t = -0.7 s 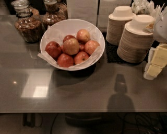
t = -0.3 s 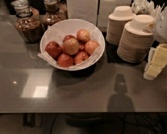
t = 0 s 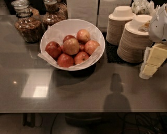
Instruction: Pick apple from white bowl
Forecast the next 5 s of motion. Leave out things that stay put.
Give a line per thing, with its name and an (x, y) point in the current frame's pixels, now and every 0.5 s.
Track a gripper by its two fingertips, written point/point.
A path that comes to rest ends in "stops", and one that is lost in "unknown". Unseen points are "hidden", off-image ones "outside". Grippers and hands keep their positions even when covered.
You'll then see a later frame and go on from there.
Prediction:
robot gripper with yellow fingers: (144, 77)/(139, 30) (124, 73)/(121, 30) (114, 66)/(113, 26) (109, 59)/(110, 21) (101, 54)/(103, 16) (93, 52)/(93, 15) (88, 58)/(87, 18) (83, 59)/(83, 21) (78, 61)/(77, 26) (76, 61)/(74, 29) (75, 62)/(73, 31)

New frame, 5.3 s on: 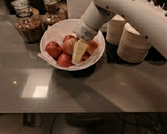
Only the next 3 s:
red-yellow apple: (71, 46) (71, 46) (71, 46) (71, 46) (72, 44) (74, 44) (78, 42)
robot gripper with yellow fingers: (75, 63)/(73, 32) (74, 63)/(72, 34) (72, 60)/(71, 36) (72, 58)/(72, 37) (73, 54)/(73, 37) (75, 55)/(75, 36) (79, 53)/(79, 33)

